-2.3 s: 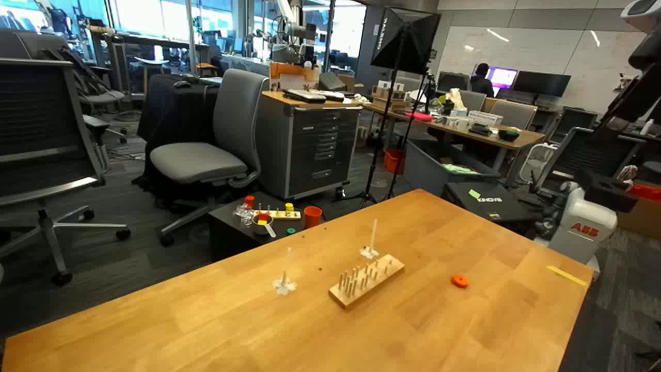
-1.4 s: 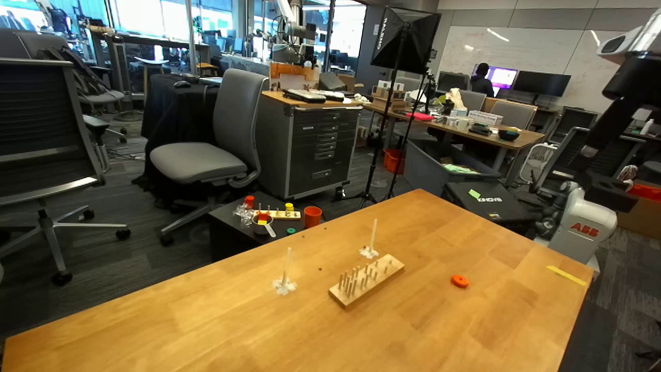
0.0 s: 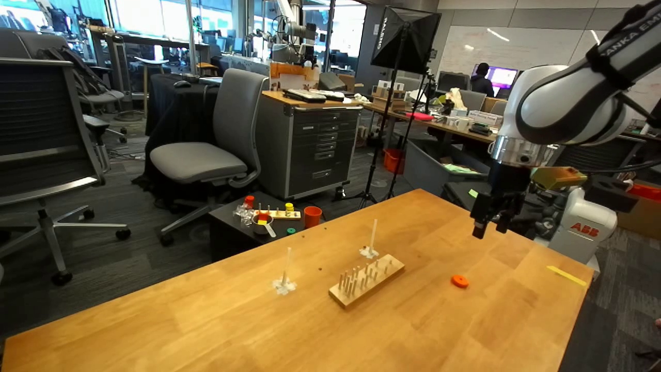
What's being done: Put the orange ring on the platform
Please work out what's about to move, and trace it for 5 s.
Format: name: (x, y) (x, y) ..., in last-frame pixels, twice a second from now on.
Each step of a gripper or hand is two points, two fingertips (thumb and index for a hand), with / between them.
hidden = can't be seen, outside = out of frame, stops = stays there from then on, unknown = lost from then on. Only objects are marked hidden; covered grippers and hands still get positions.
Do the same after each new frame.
gripper: (500, 232)/(479, 238) (487, 241)/(465, 248) (481, 253)/(460, 261) (478, 254)/(457, 261) (475, 257)/(454, 264) (475, 258)/(454, 265) (469, 267)/(449, 276) (475, 284)/(454, 294) (474, 282)/(454, 292) (475, 276)/(455, 287) (470, 277)/(457, 286)

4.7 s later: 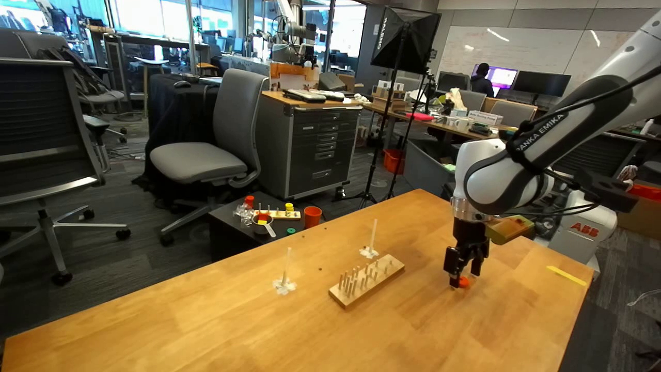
orange ring: (460, 281) (462, 279) (460, 278) (438, 281) (420, 274) (403, 267) (396, 266) (389, 265) (385, 265) stops
human hand: outside outside outside (659, 218)/(653, 221) (652, 211)/(642, 214) (646, 204)/(632, 208) (645, 204)/(632, 209) (645, 205)/(631, 210) (646, 208)/(632, 213) stops
gripper: (475, 275)/(456, 286) (468, 277)/(458, 283) (465, 277)/(456, 283) (443, 278)/(435, 285) (422, 270)/(414, 277) (408, 264)/(399, 271) (394, 260)/(386, 267) stops

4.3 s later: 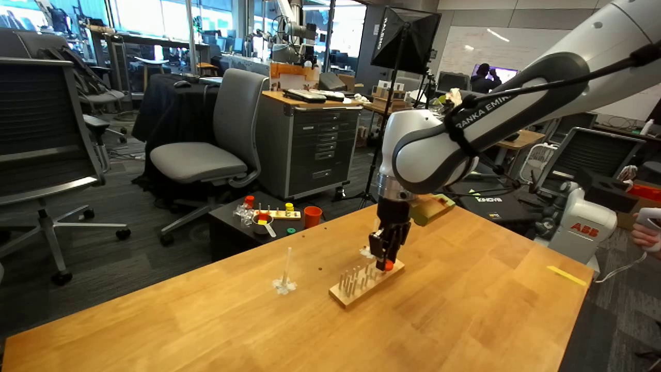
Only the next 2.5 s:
orange ring: (385, 265) (385, 268) (385, 272) (385, 276) stops
gripper: (391, 263)/(382, 269) (393, 263)/(384, 269) (393, 263)/(384, 269) (391, 274)/(382, 280) (397, 267)/(376, 279) (389, 228)/(368, 238)

